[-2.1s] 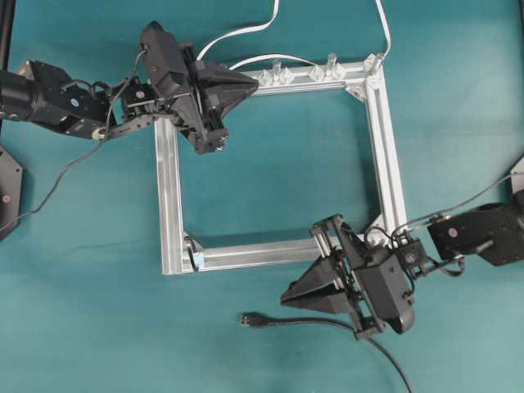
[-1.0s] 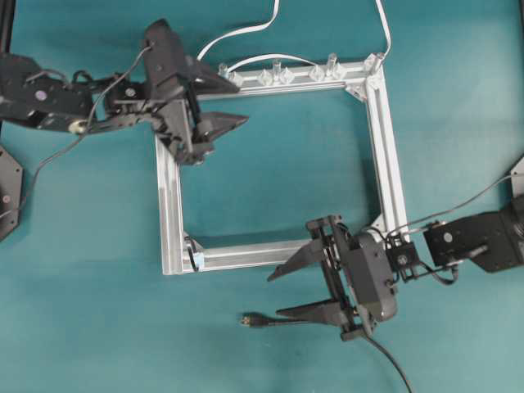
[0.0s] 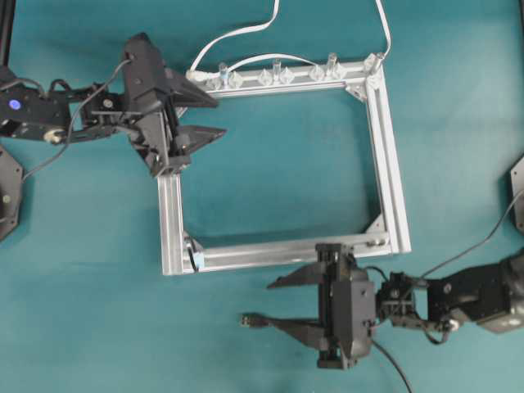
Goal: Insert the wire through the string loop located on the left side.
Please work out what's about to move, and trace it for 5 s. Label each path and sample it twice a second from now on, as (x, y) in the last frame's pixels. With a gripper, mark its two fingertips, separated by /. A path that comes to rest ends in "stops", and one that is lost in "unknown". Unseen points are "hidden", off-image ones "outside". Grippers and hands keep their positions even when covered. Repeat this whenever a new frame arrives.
black USB cable: (332, 324) (332, 324) (332, 324) (332, 324) (333, 326) (335, 328) (339, 324) (348, 305) (355, 293) (360, 287) (363, 277)
robot's left gripper: (216, 98)/(227, 137) (196, 103)/(205, 144) (191, 111)/(199, 152) (191, 112)/(199, 153) (192, 115)/(199, 156) (189, 124)/(196, 165) stops
robot's right gripper: (270, 327)/(272, 285) (271, 331)/(272, 291) (274, 338)/(273, 299) (278, 339)/(278, 302) (284, 338)/(283, 325) (284, 337)/(284, 327) (283, 335)/(282, 324) (271, 307)/(270, 295) (272, 292)/(271, 280) (273, 282)/(273, 270) (276, 269)/(276, 258)

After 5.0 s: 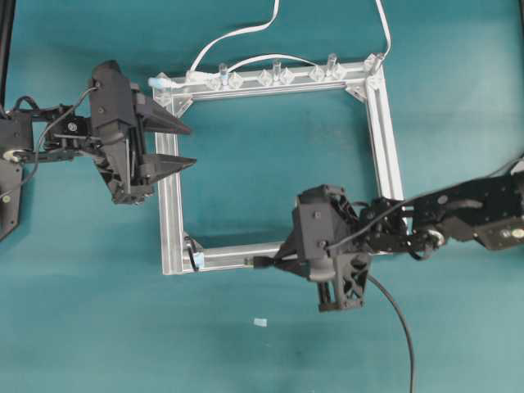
black USB cable: (363, 278) (360, 265) (359, 265) (358, 265) (358, 265) (340, 268) (317, 259) (305, 258) (300, 259) stops
robot's left gripper: (189, 126)/(195, 167) (189, 127)/(196, 168) (190, 128)/(196, 169) (190, 129)/(196, 170) (189, 127)/(195, 169) (143, 135)/(146, 178) (106, 158)/(103, 201) (98, 160)/(95, 203) (98, 160)/(95, 203) (100, 169)/(95, 212) (123, 204)/(115, 245)
robot's right gripper: (277, 270)/(276, 259) (270, 254)/(270, 243) (268, 258)/(267, 247) (268, 258)/(267, 247) (268, 258)/(267, 247) (247, 262)/(247, 251) (221, 252)/(221, 241) (203, 257)/(203, 246) stops

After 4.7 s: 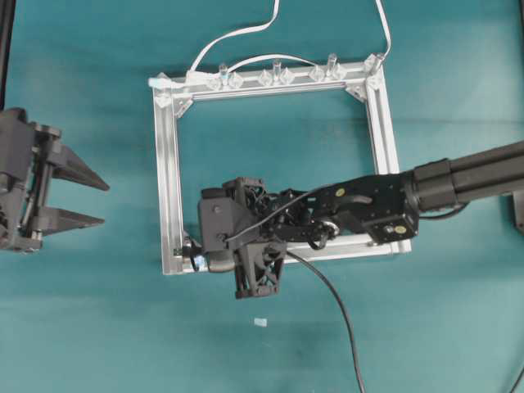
black USB cable: (299, 260) (299, 260) (299, 261) (299, 262) (299, 262) (299, 262) (299, 262) (299, 263) (298, 264) (298, 265) (289, 266)
robot's left gripper: (105, 182)/(99, 224) (131, 212)/(123, 253) (140, 223)/(132, 263) (151, 225)/(143, 266) (189, 234)/(185, 276) (189, 235)/(188, 276) (187, 248)/(187, 264) (187, 248)/(187, 264) (187, 248)/(187, 264) (187, 248)/(187, 264) (175, 245)/(174, 261)
robot's right gripper: (201, 259)/(201, 248) (200, 260)/(200, 249) (201, 261)/(200, 250) (200, 262)/(200, 251) (201, 263)/(201, 252) (200, 263)/(200, 253) (198, 261)/(198, 251) (199, 262)/(199, 251) (201, 285)/(203, 236) (203, 291)/(204, 237) (203, 292)/(204, 238)

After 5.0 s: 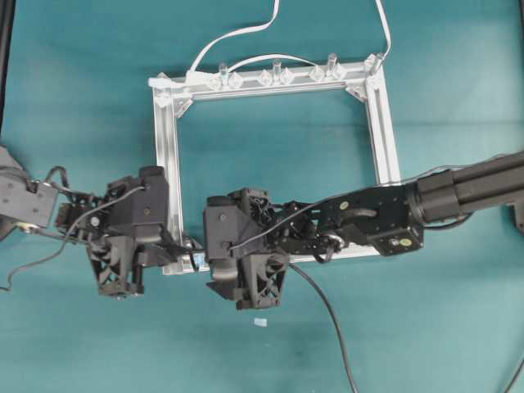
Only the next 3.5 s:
black USB cable: (291, 266) (263, 270) (248, 271) stops
robot's left gripper: (176, 246)/(175, 262) (146, 250)/(144, 266) (122, 253)/(121, 269) (118, 258)/(116, 274) (114, 252)/(111, 277) (111, 239)/(105, 286) (108, 226)/(101, 273) (100, 213)/(88, 262)
robot's right gripper: (203, 292)/(204, 238) (204, 292)/(206, 238) (204, 294)/(206, 240) (206, 299)/(206, 245) (206, 301)/(207, 246) (207, 301)/(208, 246) (201, 287)/(200, 230) (209, 259)/(211, 202)

